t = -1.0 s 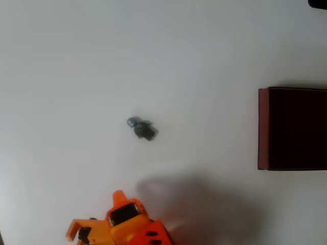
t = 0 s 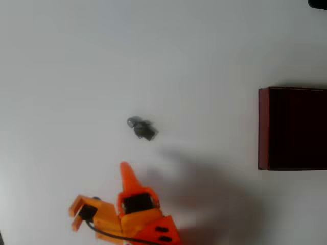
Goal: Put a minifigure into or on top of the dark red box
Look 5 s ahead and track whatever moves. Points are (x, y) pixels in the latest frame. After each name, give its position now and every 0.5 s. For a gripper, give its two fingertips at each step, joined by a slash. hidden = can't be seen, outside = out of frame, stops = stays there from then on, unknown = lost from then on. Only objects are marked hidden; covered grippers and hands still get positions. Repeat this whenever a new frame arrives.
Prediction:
dark grey minifigure: (142, 129) (142, 129) (142, 129) (142, 129) (142, 129) hidden (170, 133) (276, 156) hidden hidden hidden
gripper: (128, 181)/(126, 170) (143, 161)/(149, 148) (145, 155)/(156, 143) (141, 145)/(151, 133) (140, 141)/(150, 129) (140, 144)/(145, 138) (170, 146)/(175, 141) (283, 151)/(289, 149) (301, 141)/(308, 137) (257, 152)/(270, 142) (166, 171)/(166, 171)

